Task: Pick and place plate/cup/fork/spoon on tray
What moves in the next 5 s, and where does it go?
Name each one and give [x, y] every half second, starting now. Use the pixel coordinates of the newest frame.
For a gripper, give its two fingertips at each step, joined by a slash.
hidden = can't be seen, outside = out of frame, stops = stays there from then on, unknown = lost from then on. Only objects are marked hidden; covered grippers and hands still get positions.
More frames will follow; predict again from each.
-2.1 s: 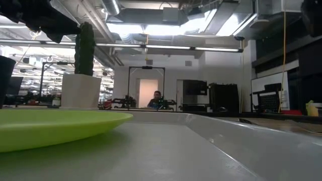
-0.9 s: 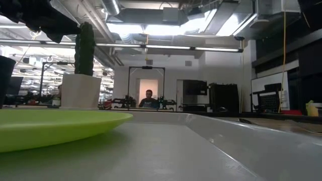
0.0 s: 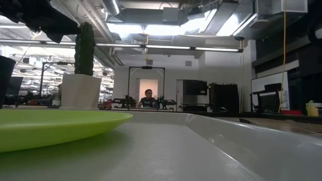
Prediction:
fork with peach handle: [303, 127] [303, 127] [300, 124] [251, 25] [185, 10] [181, 38] [195, 96] [206, 143] stops
robot's right gripper: outside outside outside [219, 2]/[222, 9] [170, 3]/[174, 12] [164, 57]/[172, 62] [177, 125]/[188, 129] [171, 121]/[195, 129] [155, 102]/[183, 112] [138, 104]/[158, 113] [137, 117]/[157, 124]

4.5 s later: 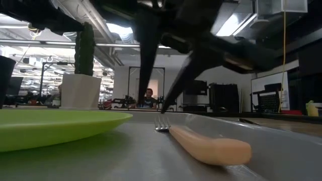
robot's left gripper: [84, 27]/[81, 25] [84, 28]/[81, 26] [84, 28]/[81, 26] [84, 28]/[81, 26] [84, 28]/[81, 26] [84, 28]/[81, 26] [84, 28]/[81, 26] [84, 28]/[81, 26] [84, 28]/[81, 26] [84, 28]/[81, 26] [84, 17]/[82, 15]
robot's right gripper: [138, 104]/[158, 113] [137, 117]/[157, 124] [142, 119]/[162, 125] [143, 120]/[161, 126] [143, 131]/[161, 136] [144, 118]/[160, 123] [144, 120]/[161, 125] [154, 125]/[172, 128] [148, 89]/[164, 93] [316, 110]/outside [275, 96]/[284, 91]

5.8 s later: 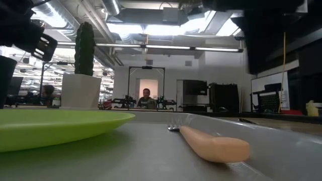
metal spoon: [250, 122] [250, 122] [250, 122] [250, 122] [250, 122] [250, 122] [250, 122] [250, 122] [248, 122] [244, 110] [193, 88]
robot's left gripper: [41, 28]/[27, 20] [72, 38]/[65, 34] [79, 50]/[74, 46] stops
robot's right gripper: [253, 75]/[256, 72] [237, 55]/[242, 54] [235, 55]/[241, 54] [213, 50]/[222, 53] [208, 50]/[219, 55] [289, 100]/[301, 100] [319, 134]/outside [310, 137]/[315, 134] [304, 148]/[310, 145] [300, 144]/[301, 144] [180, 59]/[180, 59]

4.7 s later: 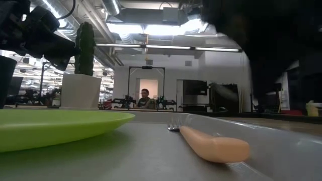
metal spoon: [242, 98] [160, 82] [163, 125] [168, 125] [159, 122] [160, 124] [160, 130] [161, 136] [161, 141] stops
robot's right gripper: [257, 102]/[258, 102] [153, 85]/[153, 85] [156, 122]/[157, 122] [159, 123]/[161, 124] [151, 120]/[153, 120] [152, 120]/[154, 121] [153, 127]/[156, 128] [152, 128]/[158, 130] [151, 126]/[159, 129] [153, 92]/[161, 95] [136, 31]/[139, 33]

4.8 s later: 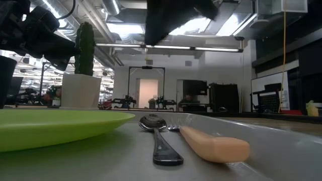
robot's right gripper: [146, 44]/[151, 45] [141, 29]/[142, 32] [167, 52]/[168, 55] [184, 81]/[182, 80] [165, 90]/[166, 91] [145, 85]/[147, 86] [144, 98]/[145, 98] [147, 106]/[148, 105] [115, 90]/[117, 90] [130, 103]/[132, 102] [131, 112]/[132, 110]

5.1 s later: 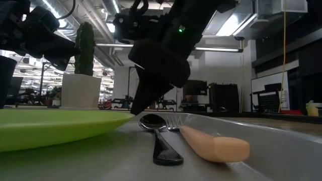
robot's right gripper: [131, 113]/[133, 112] [136, 117]/[137, 115] [137, 117]/[138, 116] [137, 117]/[138, 116] [126, 90]/[128, 89] [194, 80]/[193, 81] [248, 94]/[246, 95] [257, 90]/[255, 92] [253, 80]/[251, 81] [263, 71]/[260, 72] [264, 50]/[261, 53]

